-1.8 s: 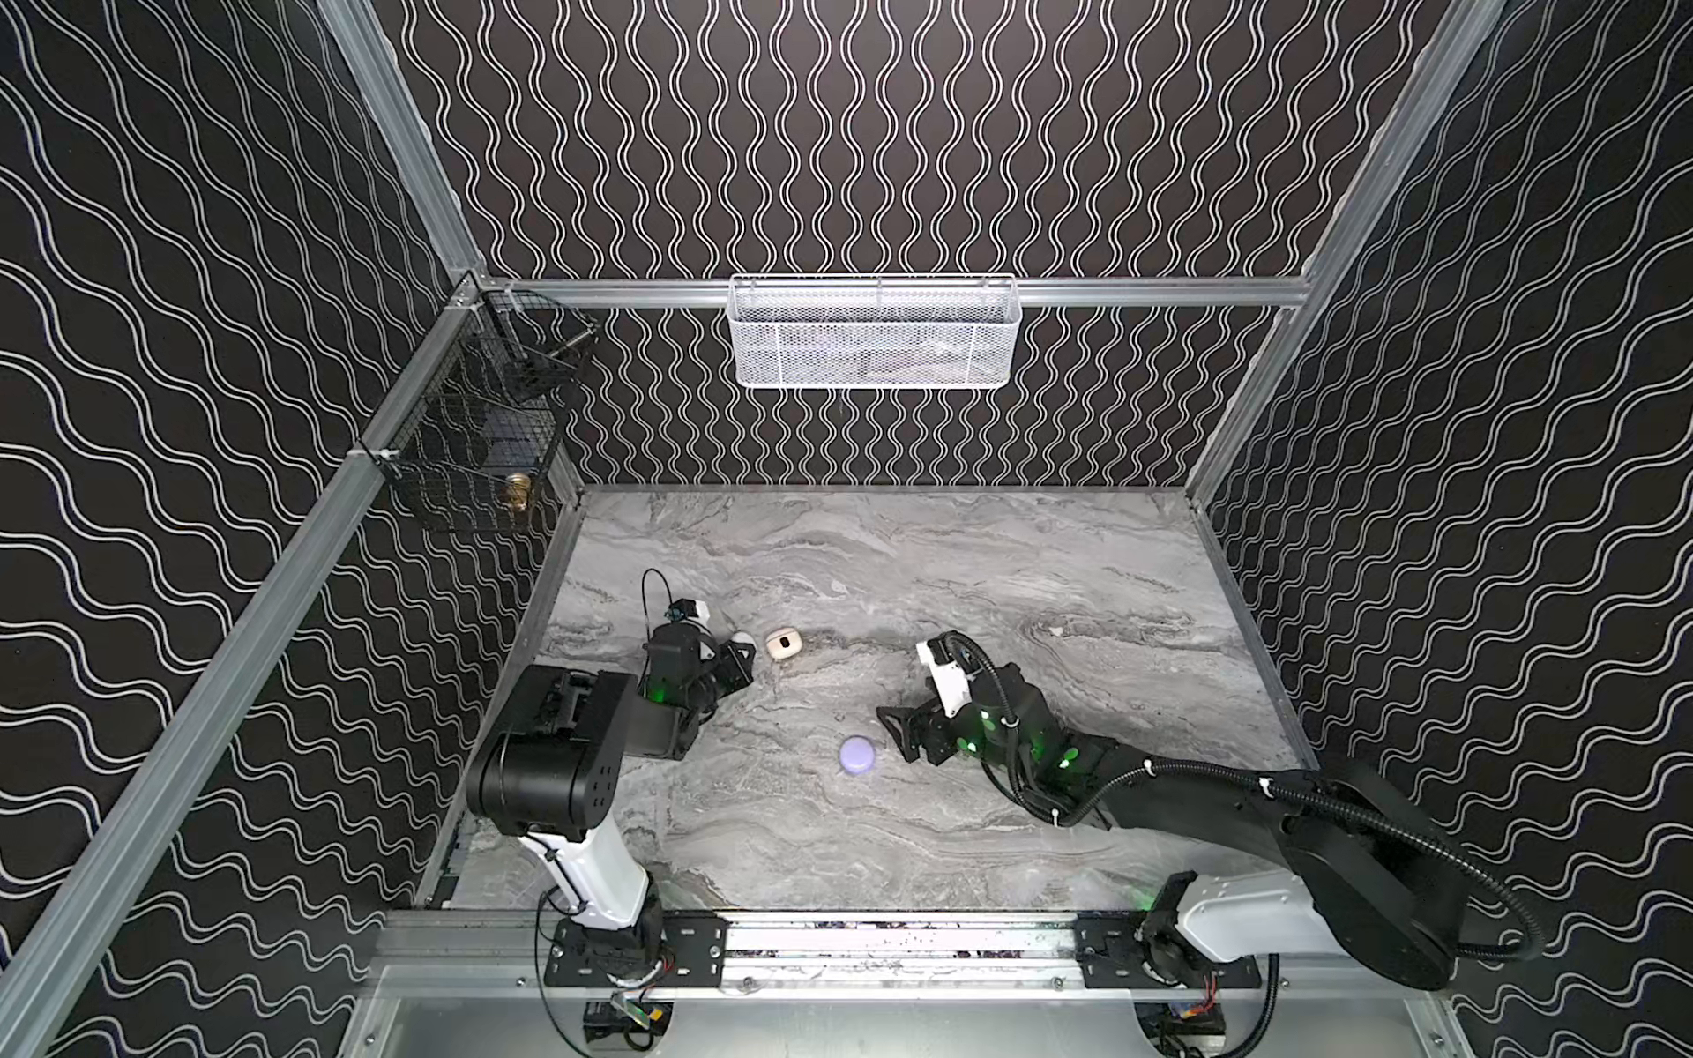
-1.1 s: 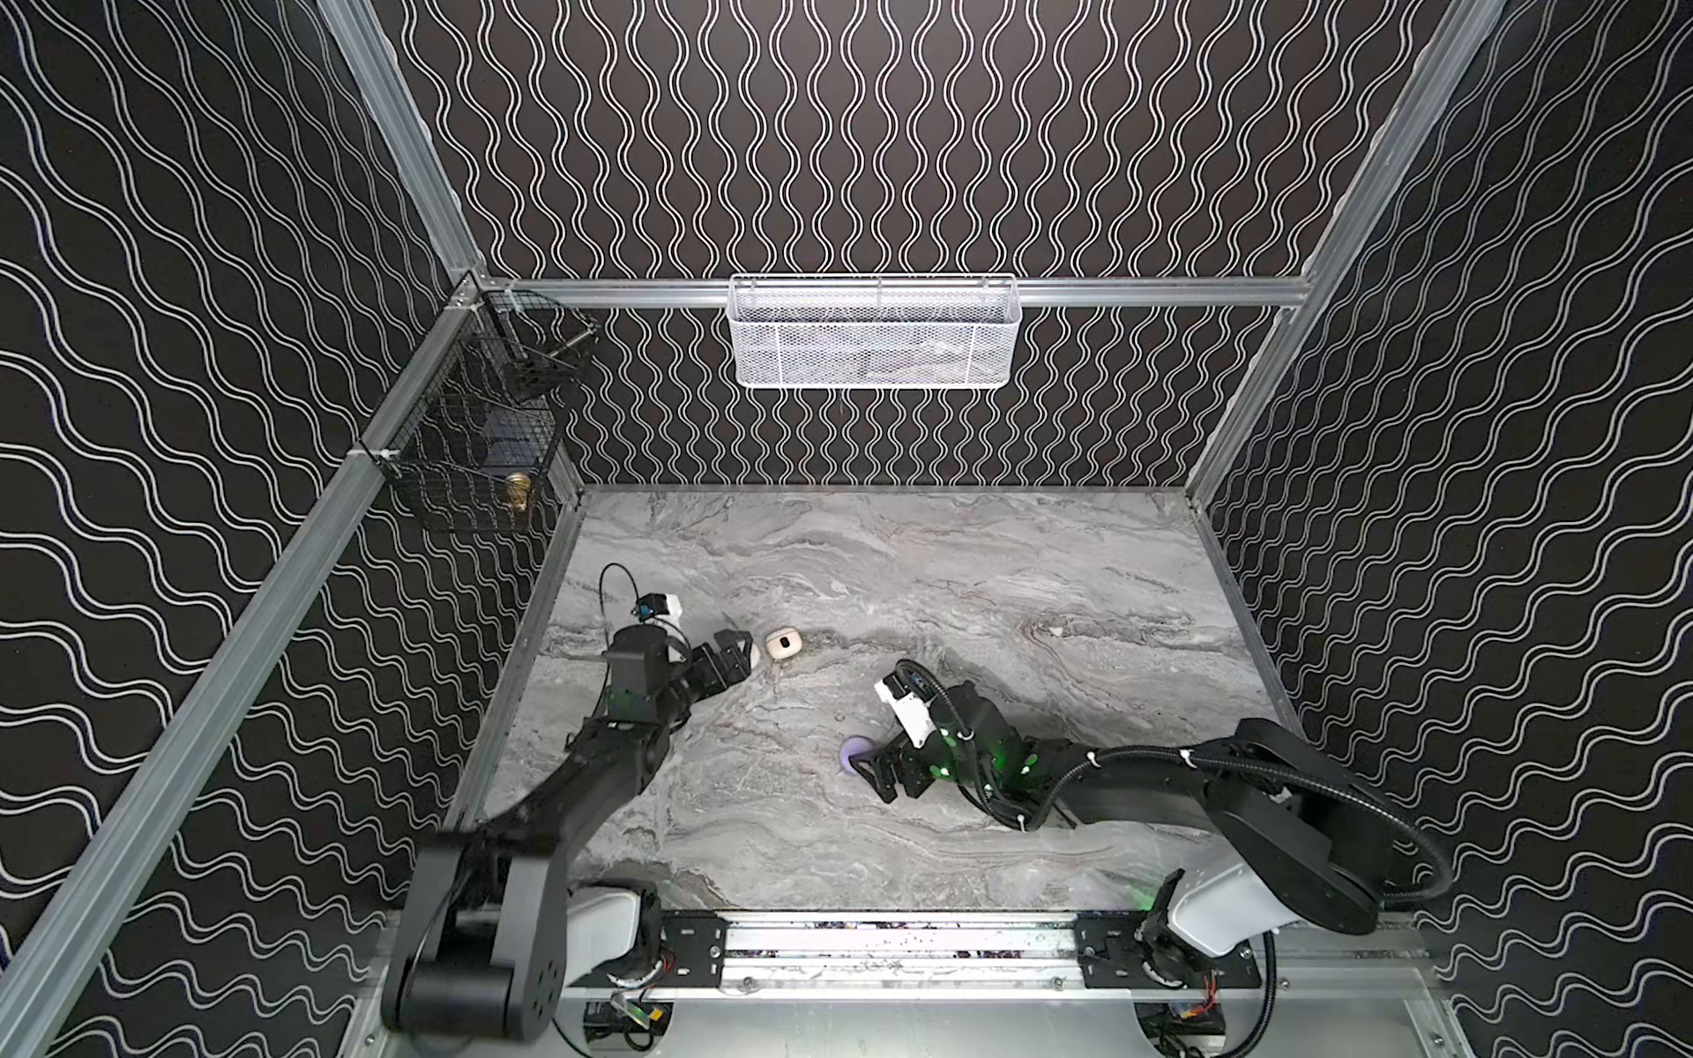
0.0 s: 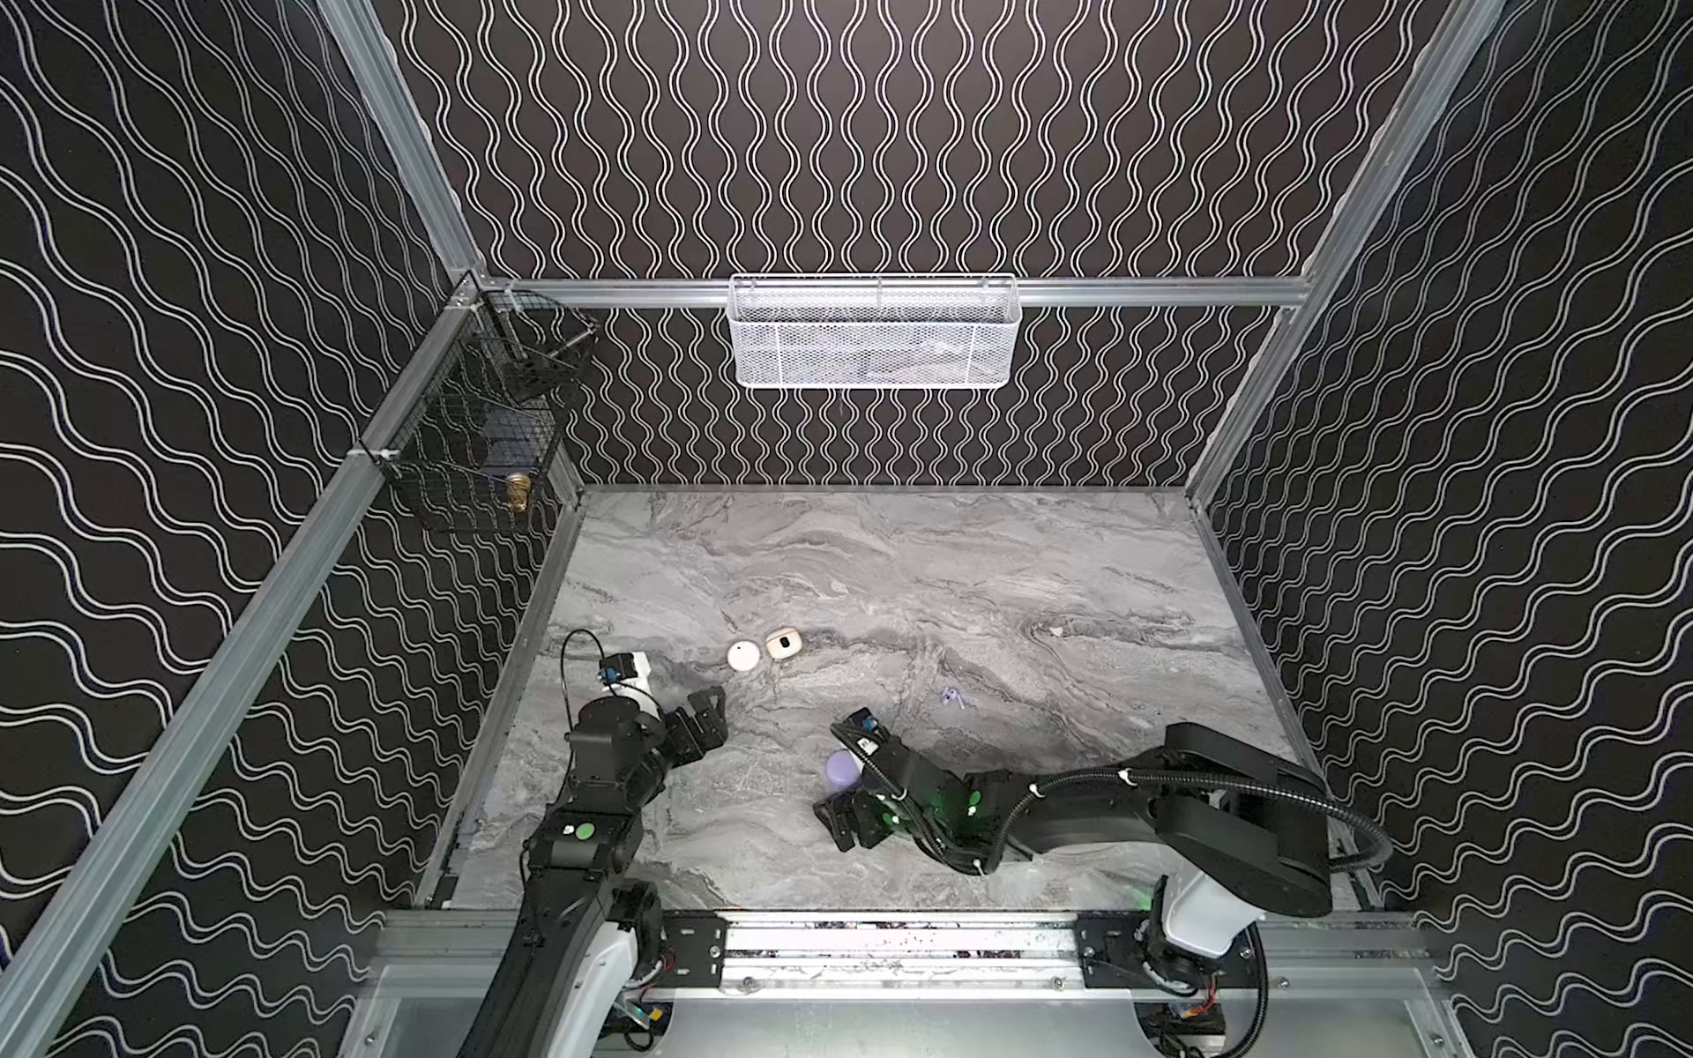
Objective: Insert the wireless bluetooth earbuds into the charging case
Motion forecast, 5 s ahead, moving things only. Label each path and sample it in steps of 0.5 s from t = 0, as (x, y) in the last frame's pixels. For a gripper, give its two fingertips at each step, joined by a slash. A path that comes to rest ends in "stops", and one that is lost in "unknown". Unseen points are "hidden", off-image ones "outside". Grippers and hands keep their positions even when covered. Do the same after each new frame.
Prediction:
purple charging case: (844, 770) (842, 768) (836, 771) (827, 779) (825, 780) (822, 785) (820, 788) (820, 786) (823, 756) (835, 681) (827, 664)
robot's left gripper: (664, 712)/(720, 691) (663, 711)/(720, 691) (664, 712)/(720, 692) (664, 711)/(720, 692) (665, 711)/(720, 692) (670, 710)/(722, 695) (672, 710)/(723, 696) (674, 711)/(723, 697) (694, 694)/(737, 684) (735, 653)/(760, 662) (750, 661)/(768, 676)
robot's right gripper: (816, 808)/(864, 774) (828, 794)/(875, 769) (808, 801)/(853, 769) (802, 822)/(839, 793) (817, 821)/(852, 766) (813, 816)/(834, 761) (813, 818)/(829, 773) (813, 805)/(825, 774) (815, 774)/(829, 742) (824, 680)/(843, 644) (816, 680)/(833, 639)

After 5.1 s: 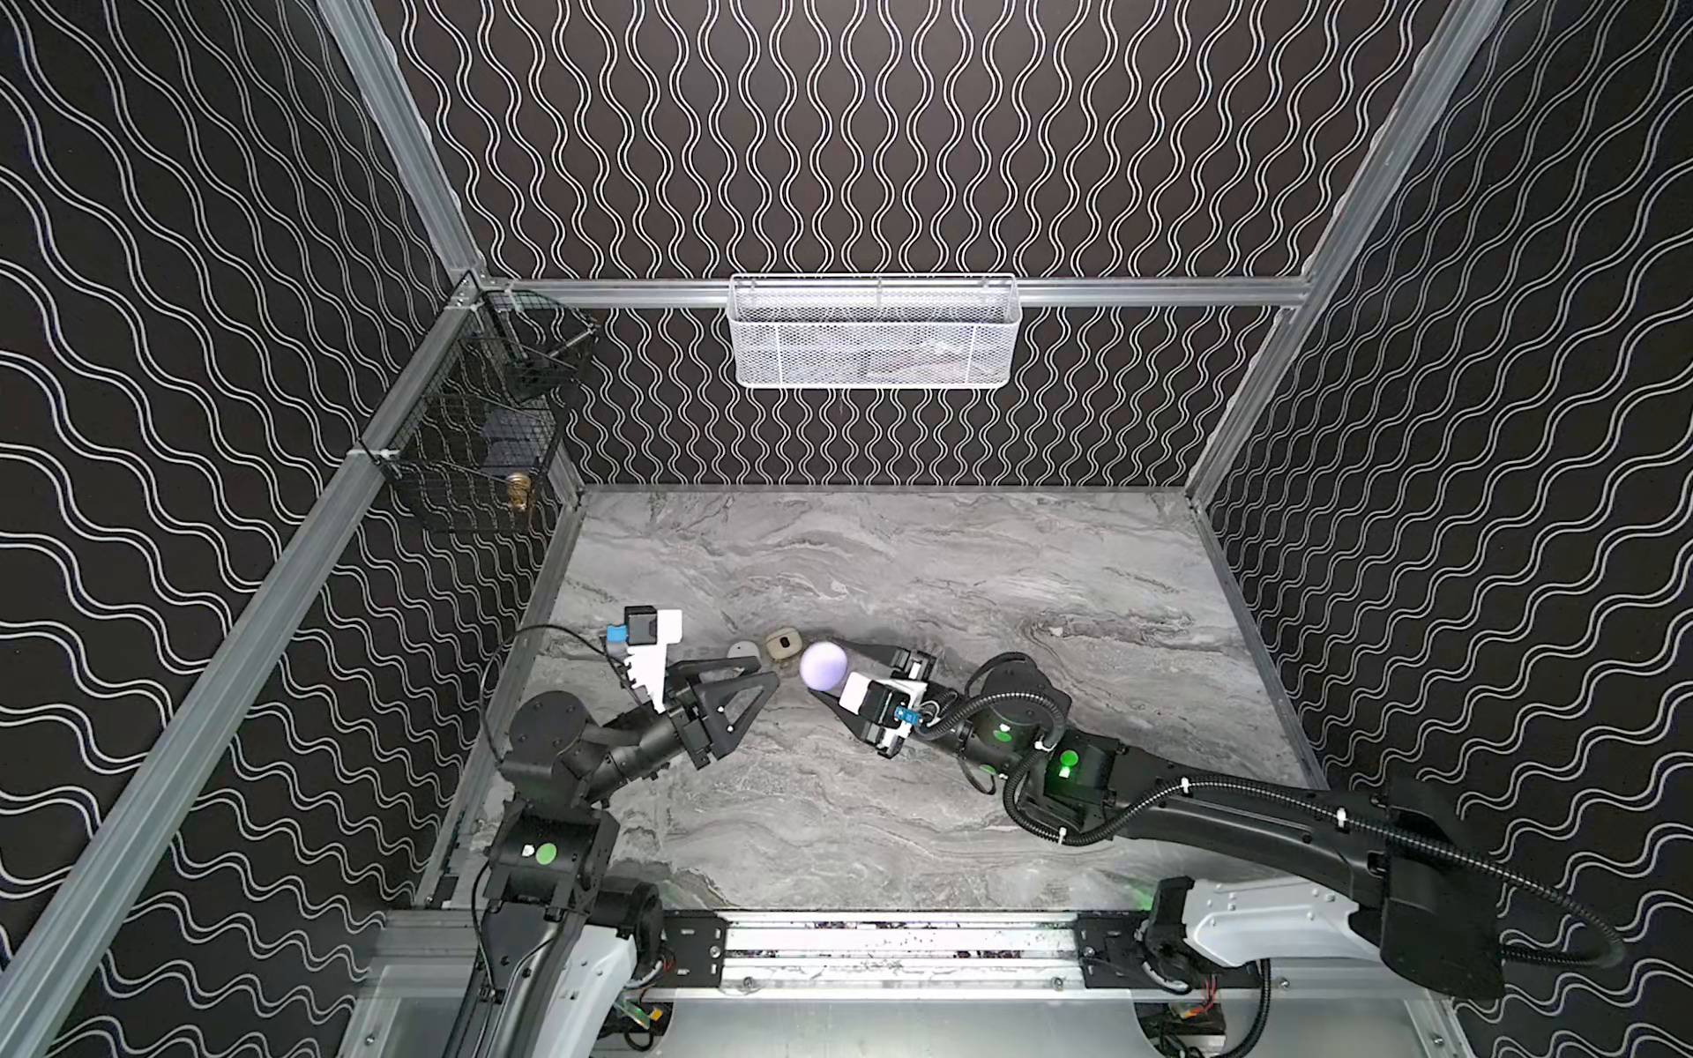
purple charging case: (823, 667) (823, 664) (819, 666) (814, 669) (810, 673) (823, 691) (833, 706) stops
robot's left gripper: (757, 662)/(774, 677) (806, 679)/(822, 693) (804, 675)/(822, 688) (809, 675)/(821, 685) (811, 676)/(814, 679) (823, 694)/(829, 702) (832, 706)/(836, 717) stops
robot's right gripper: (814, 685)/(830, 643) (813, 681)/(830, 642) (817, 691)/(833, 650) (805, 692)/(820, 651) (800, 692)/(815, 651) (857, 729)/(884, 670) (843, 712)/(865, 664) (841, 674)/(863, 638) (913, 608)/(946, 587) (982, 667)/(1013, 669) (962, 683)/(984, 683)

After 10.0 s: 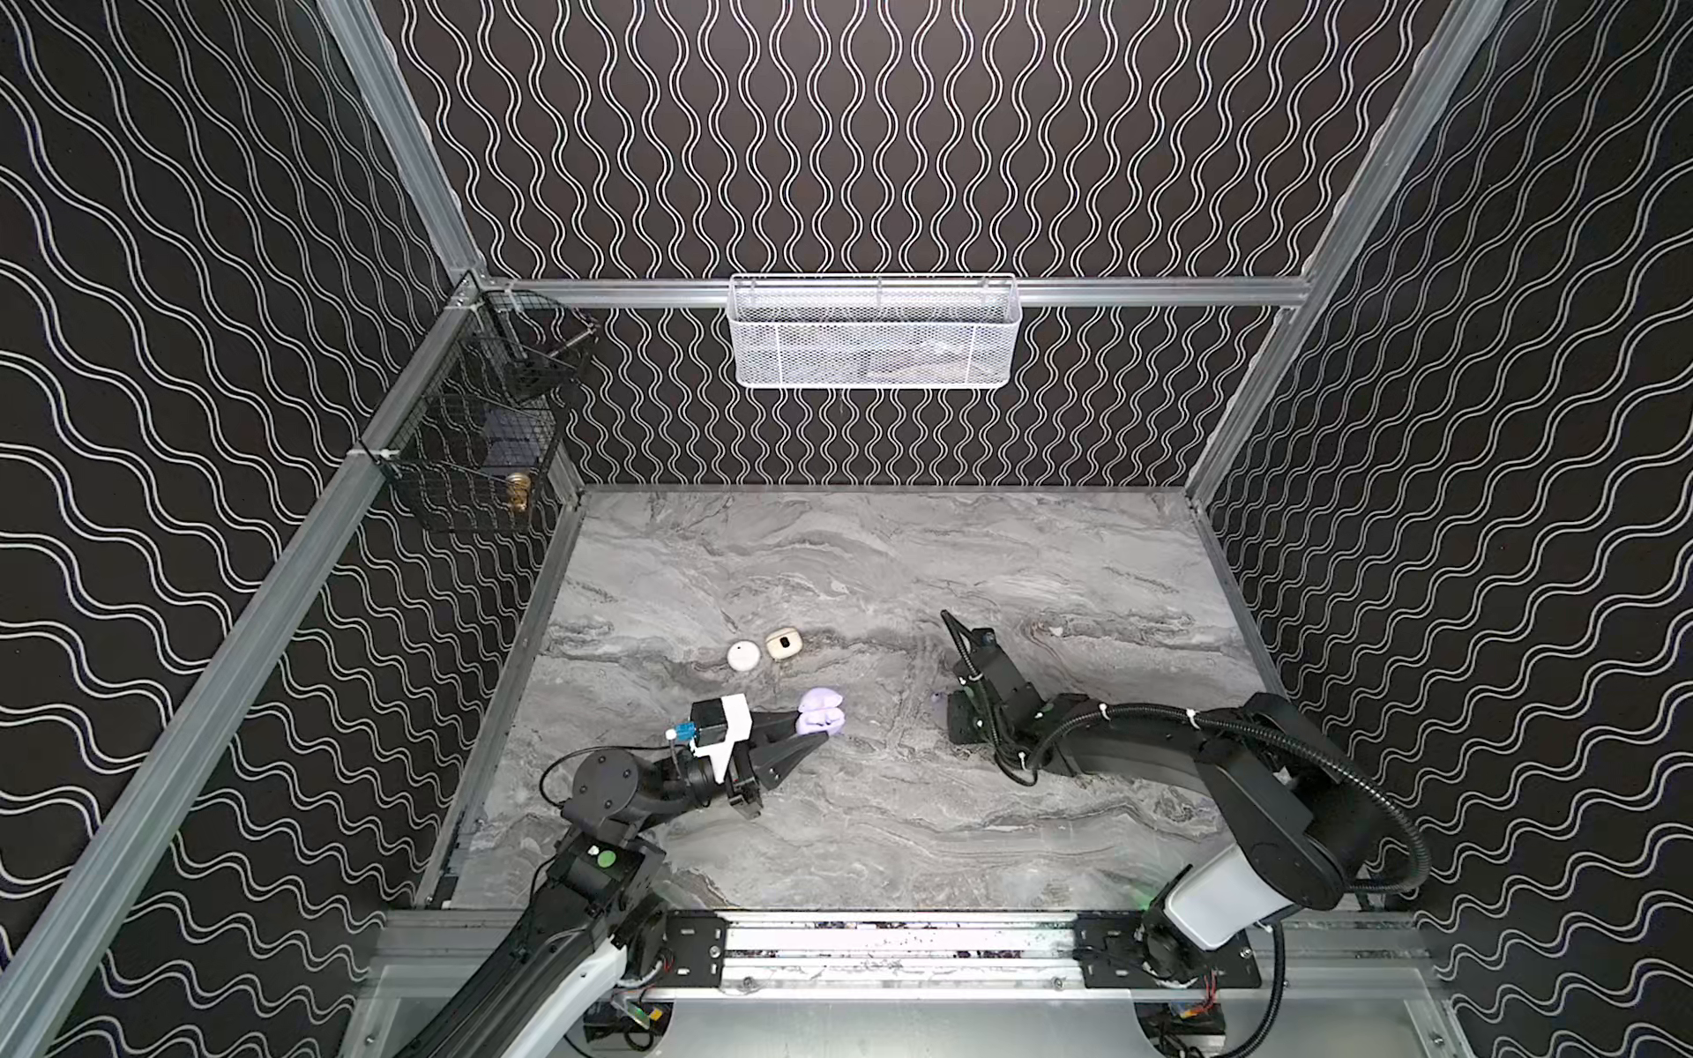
robot's right gripper: (952, 706)/(968, 704) (951, 706)/(964, 705) (952, 699)/(976, 697) (953, 698)/(972, 696) (955, 696)/(971, 694) (955, 697)/(967, 695) (965, 687)/(973, 686) (928, 643)/(938, 641) (861, 683)/(870, 677) (830, 695)/(838, 688) (820, 693)/(829, 686)

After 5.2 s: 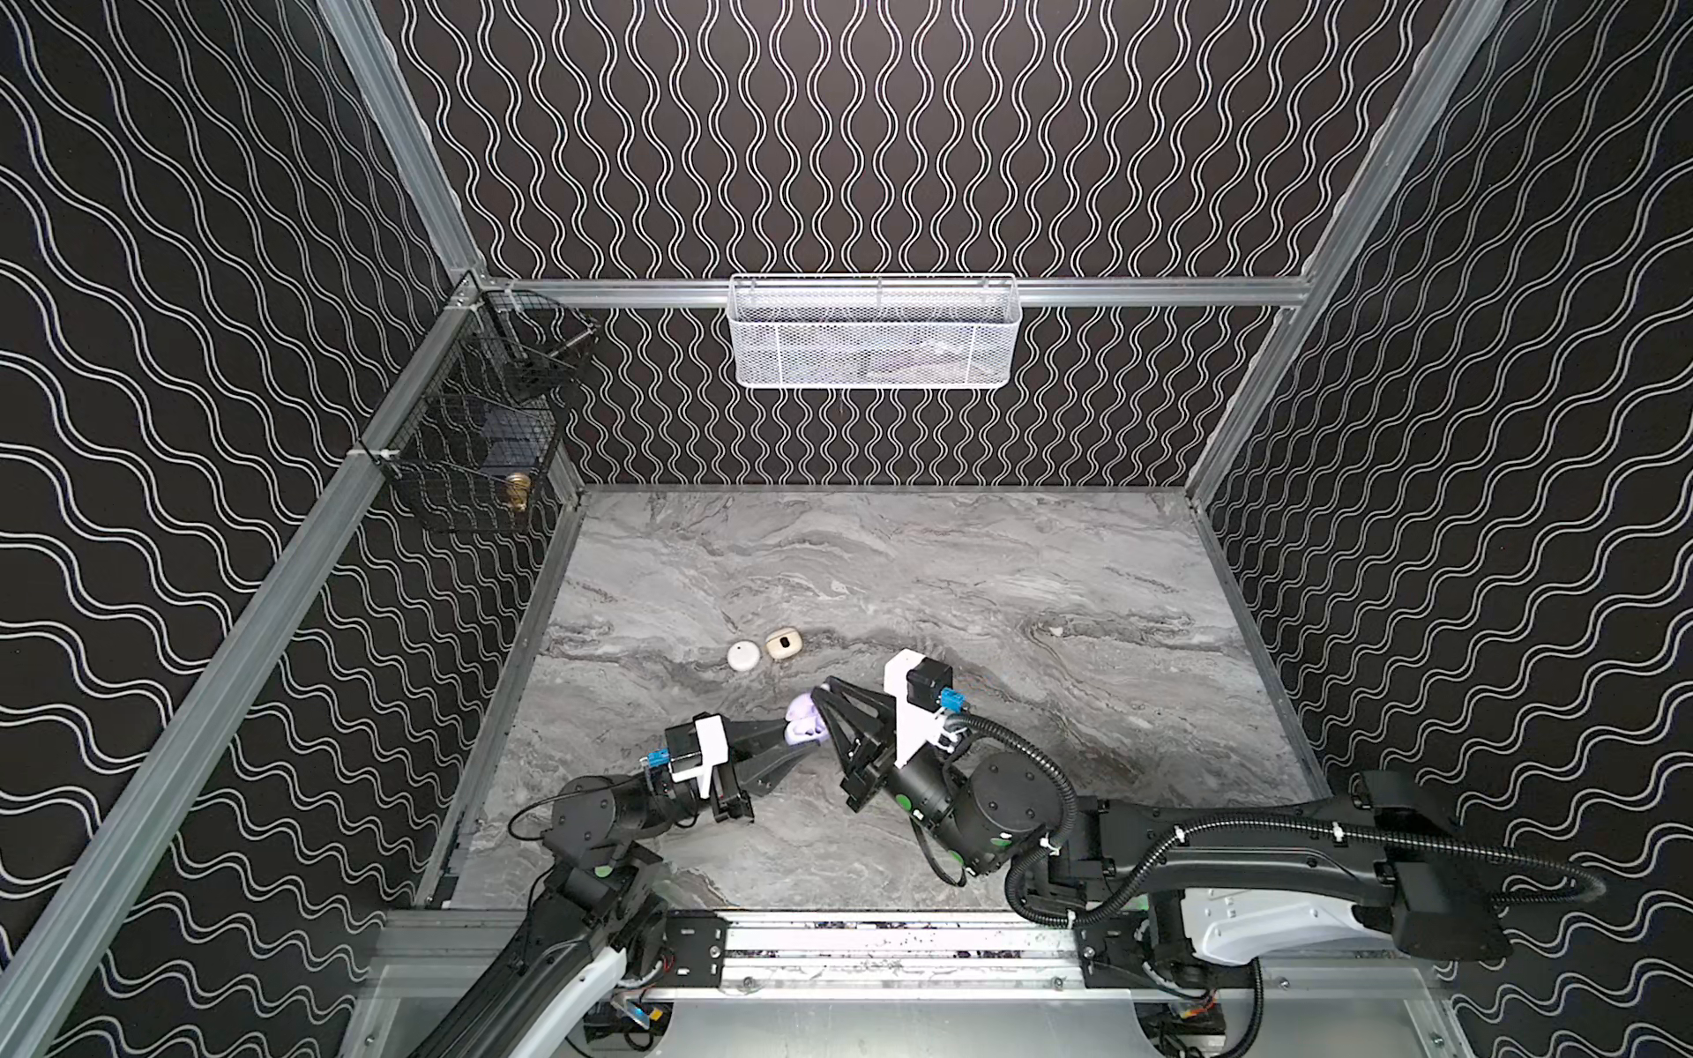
robot's right gripper: (817, 691)/(826, 684) (818, 693)/(826, 687) (819, 698)/(827, 691) (817, 697)/(826, 690) (816, 702)/(824, 695) (823, 718)/(849, 697) (921, 663)/(949, 658) (928, 685)/(952, 688) (918, 695)/(942, 697) (902, 693)/(923, 696) (904, 663)/(932, 666)

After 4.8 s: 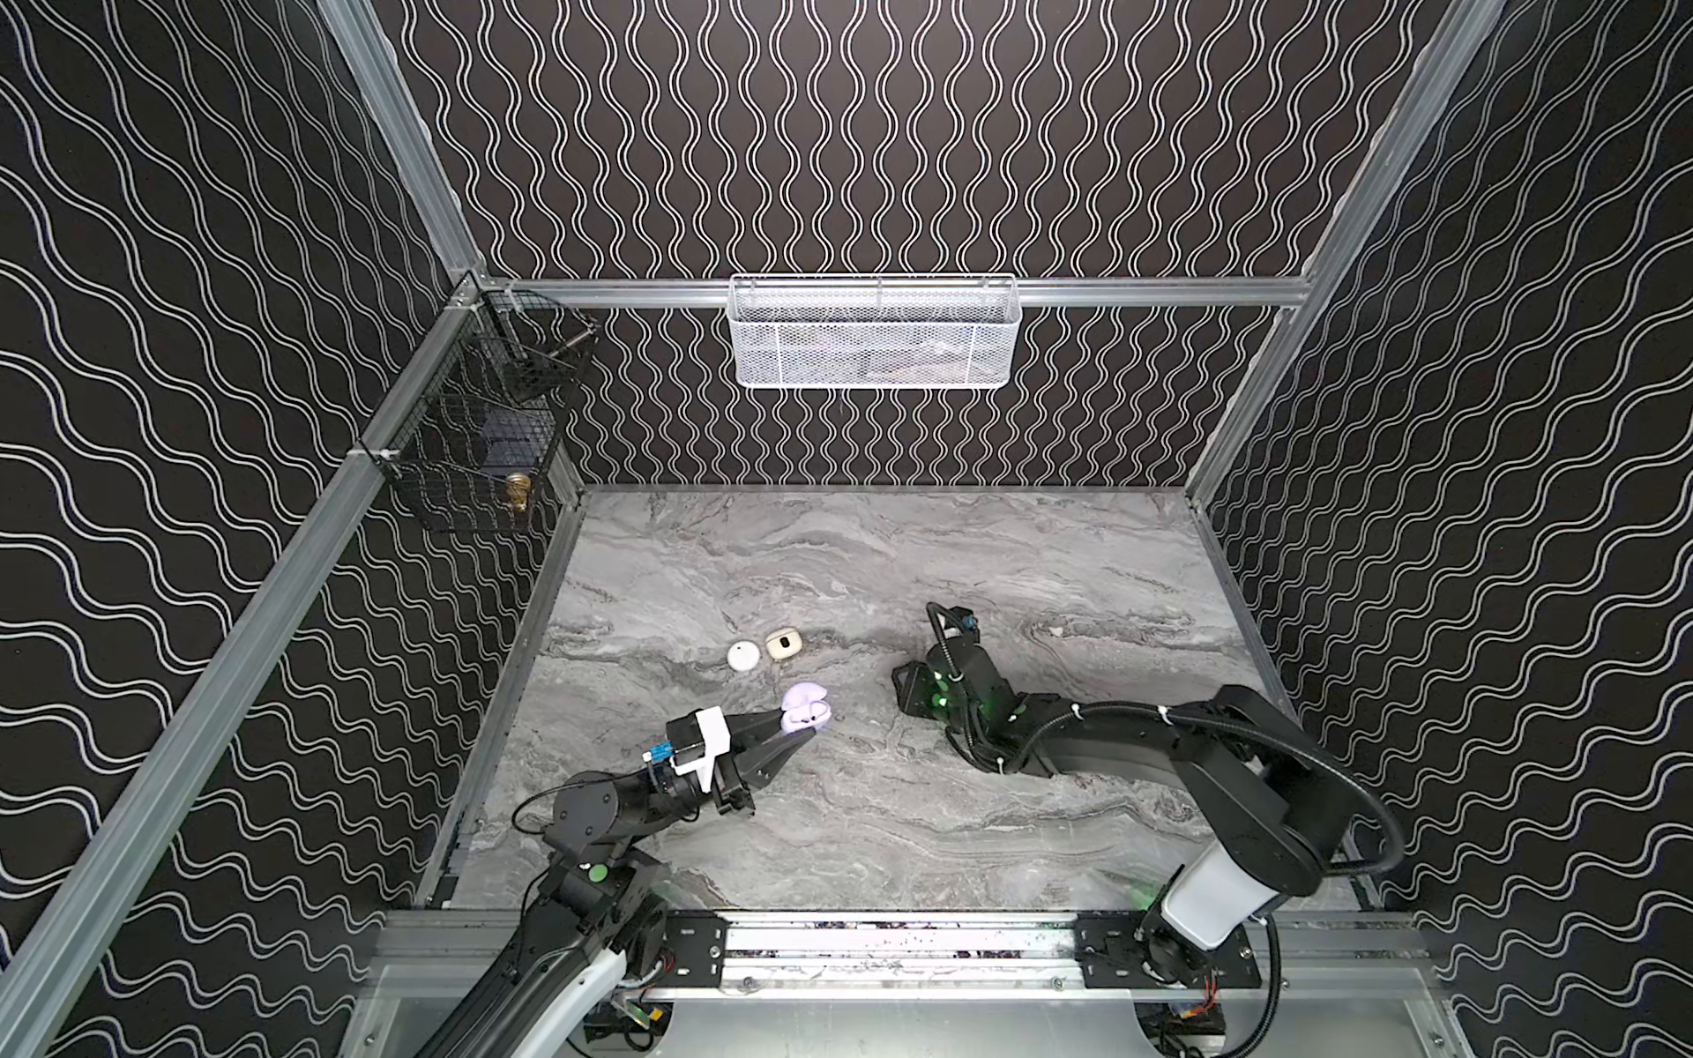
purple charging case: (804, 706) (801, 709) (801, 709) (800, 709) (799, 709) (799, 709) (798, 706) (791, 694) (784, 682) (772, 676) (767, 669)
purple earbud: (815, 712) (812, 714) (812, 714) (811, 714) (809, 714) (809, 714) (808, 712) (802, 698) (795, 685) (786, 682) hidden
robot's left gripper: (805, 713)/(811, 726) (803, 714)/(809, 727) (803, 715)/(809, 728) (802, 714)/(808, 727) (799, 716)/(805, 729) (799, 716)/(804, 729) (801, 715)/(806, 728) (797, 702)/(804, 714) (786, 687)/(794, 698) (774, 682)/(782, 692) (772, 678)/(780, 688)
robot's right gripper: (894, 672)/(915, 675) (910, 671)/(937, 672) (910, 679)/(932, 678) (904, 688)/(923, 685) (911, 695)/(929, 691) (905, 690)/(919, 688) (908, 691)/(915, 690) (911, 650)/(918, 649) (829, 652)/(838, 648) (783, 650)/(792, 645) (766, 661)/(775, 656)

